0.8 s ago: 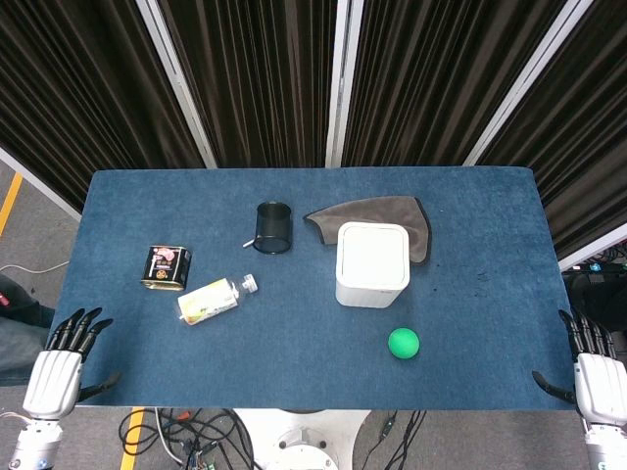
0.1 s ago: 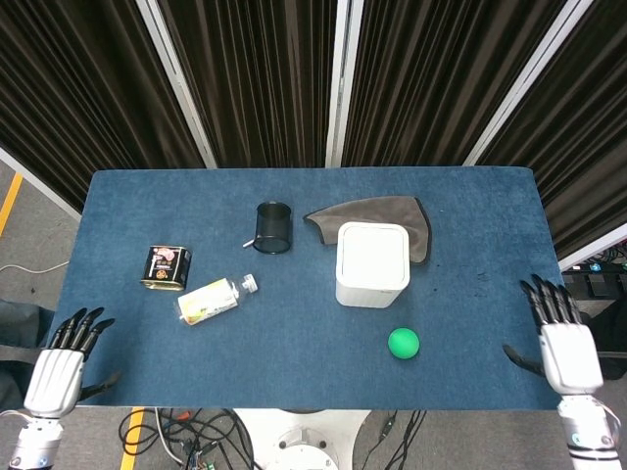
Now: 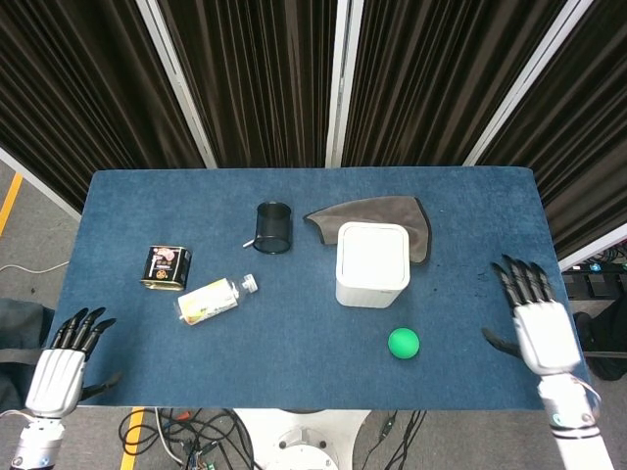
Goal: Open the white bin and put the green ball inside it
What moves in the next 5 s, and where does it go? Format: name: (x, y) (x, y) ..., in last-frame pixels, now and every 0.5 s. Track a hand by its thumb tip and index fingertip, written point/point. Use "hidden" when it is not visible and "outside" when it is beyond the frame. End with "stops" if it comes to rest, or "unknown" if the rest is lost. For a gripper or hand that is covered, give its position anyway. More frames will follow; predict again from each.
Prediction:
green ball: (404, 343) (404, 343) (404, 343) (404, 343) (404, 343) (404, 344) (407, 343) (415, 317) (390, 271) (362, 267) (374, 280)
left hand: (122, 373)/(117, 319) (120, 375)/(112, 321) (118, 376)/(111, 322) (120, 374)/(112, 321) (122, 372)/(115, 319) (119, 374)/(112, 320) (115, 375)/(108, 322) stops
right hand: (482, 329)/(492, 262) (396, 315)/(376, 254) (384, 318)/(362, 259) (406, 327)/(389, 267) (434, 359)/(416, 305) (423, 365)/(405, 323) (408, 361)/(391, 328) (414, 335)/(400, 301) (399, 293)/(388, 244) (417, 311)/(411, 244) (468, 344)/(473, 277)

